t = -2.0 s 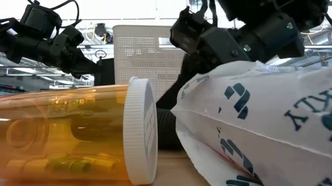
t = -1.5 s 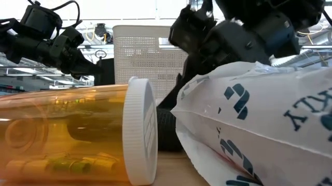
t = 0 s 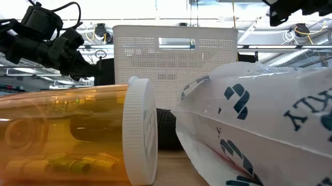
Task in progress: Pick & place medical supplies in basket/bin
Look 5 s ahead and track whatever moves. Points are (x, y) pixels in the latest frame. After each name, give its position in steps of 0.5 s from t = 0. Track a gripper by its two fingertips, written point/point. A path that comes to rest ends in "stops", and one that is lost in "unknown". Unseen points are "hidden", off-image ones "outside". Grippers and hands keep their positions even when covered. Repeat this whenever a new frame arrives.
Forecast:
robot's right gripper: outside outside (188, 23)/(188, 23) (178, 71)/(176, 70) (179, 92)/(177, 91) (173, 75)/(171, 73) (163, 67)/(162, 65) (170, 98)/(169, 96) (173, 101)/(171, 99) (173, 82)/(172, 79) outside

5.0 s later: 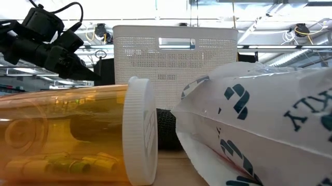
black bandage roll: (128, 129) (128, 129) (128, 129) (128, 129) (128, 129) (128, 129) (129, 118) (133, 90) (136, 63) (115, 1) (99, 7)
robot's left gripper: (102, 78)/(102, 78) (102, 78)/(102, 78) (101, 79)/(101, 79) (105, 57)/(105, 57) (115, 6)/(114, 6) (133, 32)/(121, 19) (132, 104)/(82, 93) (133, 136)/(91, 142) (116, 119)/(103, 118) outside (104, 8)/(103, 7)
robot's right gripper: outside (223, 15)/(223, 15) (238, 26)/(238, 26) (239, 37)/(239, 37) (239, 41)/(239, 41) (240, 38)/(240, 38) (241, 38)/(241, 38) (241, 41)/(241, 41) stops

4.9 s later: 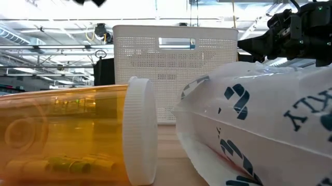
black bandage roll: (100, 1) (99, 34) (129, 38) (160, 42) (184, 45) hidden hidden hidden hidden hidden hidden
robot's left gripper: outside (99, 40)/(100, 39) (99, 24)/(101, 22) (148, 11)/(150, 9) (181, 61)/(181, 62) (184, 87)/(184, 87) (179, 106)/(180, 106) (175, 114)/(176, 114) (178, 109)/(179, 108) (178, 82)/(179, 80) (152, 24)/(150, 22)
robot's right gripper: (241, 42)/(241, 42) (241, 38)/(241, 38) (241, 38)/(241, 38) (241, 35)/(241, 35) (241, 35)/(241, 35) (241, 39)/(241, 39) stops

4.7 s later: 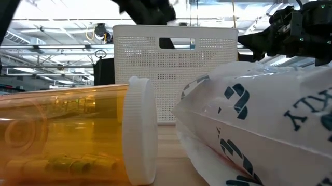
white pouch with blue print: (265, 127) (265, 127) (265, 127) (265, 127) (265, 127) (265, 127) (265, 127) (265, 127) (262, 129) (259, 126) (258, 116)
robot's left gripper: (175, 55)/(174, 50) (131, 31)/(130, 30) (109, 27)/(109, 26) (110, 20)/(109, 19) (106, 10)/(104, 9) (106, 5)/(105, 3) (107, 6)/(106, 5) stops
robot's right gripper: (241, 38)/(241, 38) (241, 40)/(241, 40) (240, 40)/(240, 40) (245, 17)/(245, 17) outside outside outside (329, 19)/(284, 44) (331, 66)/(288, 75) (292, 90)/(282, 91) outside

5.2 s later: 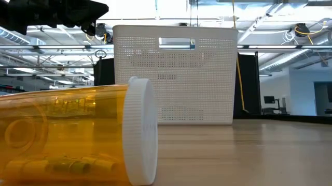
white pouch with blue print: hidden hidden (267, 5) (267, 2) (229, 1) (187, 27) hidden hidden hidden hidden hidden
robot's left gripper: (107, 8)/(106, 7) (111, 20)/(110, 19) (114, 19)/(114, 19) (116, 24)/(115, 24) (115, 27)/(115, 27) (115, 29)/(115, 29) (115, 31)/(114, 31) (113, 38)/(113, 38) (114, 37)/(113, 36) (114, 37)/(114, 37) (114, 39)/(114, 39)
robot's right gripper: outside outside outside outside outside (196, 7)/(196, 7) (176, 55)/(176, 55) (175, 68)/(175, 68) (182, 39)/(182, 43) outside outside

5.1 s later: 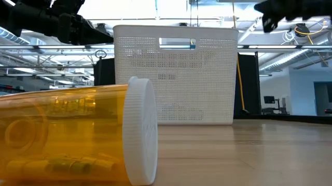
orange pill bottle with white cap: (75, 133) (75, 133) (75, 133) (75, 133) (75, 133) (75, 133) (75, 133) (75, 133) (75, 133) (75, 132) (76, 114)
robot's left gripper: (114, 39)/(114, 39) (115, 38)/(115, 38) (114, 41)/(114, 41) (102, 23)/(102, 23) (117, 7)/(116, 6) outside outside outside (125, 78)/outside (110, 136)/(46, 145) (92, 147)/(64, 157)
robot's right gripper: (256, 8)/(256, 8) (260, 21)/(260, 21) (267, 10)/(267, 10) (277, 9)/(277, 9) (270, 13)/(270, 13) (273, 15)/(273, 15) (271, 24)/(271, 24) (271, 22)/(271, 22) stops

